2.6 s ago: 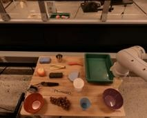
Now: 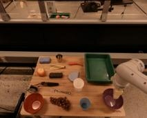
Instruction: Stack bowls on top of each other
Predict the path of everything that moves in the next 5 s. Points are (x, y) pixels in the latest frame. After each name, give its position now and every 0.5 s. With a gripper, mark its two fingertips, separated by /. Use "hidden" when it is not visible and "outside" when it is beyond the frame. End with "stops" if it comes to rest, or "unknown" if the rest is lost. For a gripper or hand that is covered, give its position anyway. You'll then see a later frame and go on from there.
robot's right gripper: (115, 96)/(111, 78) (116, 99)/(112, 82) (114, 102)/(110, 84) (111, 102)/(107, 84) (95, 102)/(91, 84) (79, 103)/(73, 85) (78, 106)/(72, 86) (74, 107)/(68, 88) (71, 109)/(65, 90) (67, 109)/(61, 90) (66, 109)/(60, 90)

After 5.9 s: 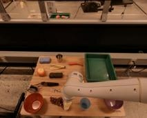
robot's right gripper: (65, 108)/(60, 90) (65, 106)/(61, 91) (56, 108)/(50, 91) (49, 107)/(40, 91) (48, 112)/(39, 95) (44, 116)/(34, 99) (40, 117)/(28, 102) (44, 113)/(33, 99) (46, 111)/(35, 96) (44, 112)/(33, 97) (43, 114)/(32, 99)

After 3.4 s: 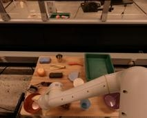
red bowl: (34, 103) (34, 103) (34, 103) (34, 103) (34, 103) (33, 101) (33, 100) (36, 94) (44, 88) (55, 84) (67, 82)
robot's right gripper: (43, 114)/(31, 100) (46, 111)/(35, 96) (44, 112)/(33, 97) (43, 114)/(32, 99) (40, 113)/(33, 103) (37, 109)/(36, 107) (37, 107)/(36, 106) (40, 102)/(39, 101) (49, 95)/(48, 94) (57, 92)/(57, 91) (69, 90)/(68, 88)

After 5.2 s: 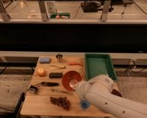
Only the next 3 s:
red bowl: (72, 81) (86, 81) (98, 84) (106, 88) (111, 91) (111, 93) (112, 95)
robot's right gripper: (73, 90)/(73, 88) (88, 90)/(87, 88) (97, 93)/(98, 91) (106, 96)/(106, 95) (110, 99)/(110, 98) (110, 102)/(110, 100) (109, 103)/(109, 102)

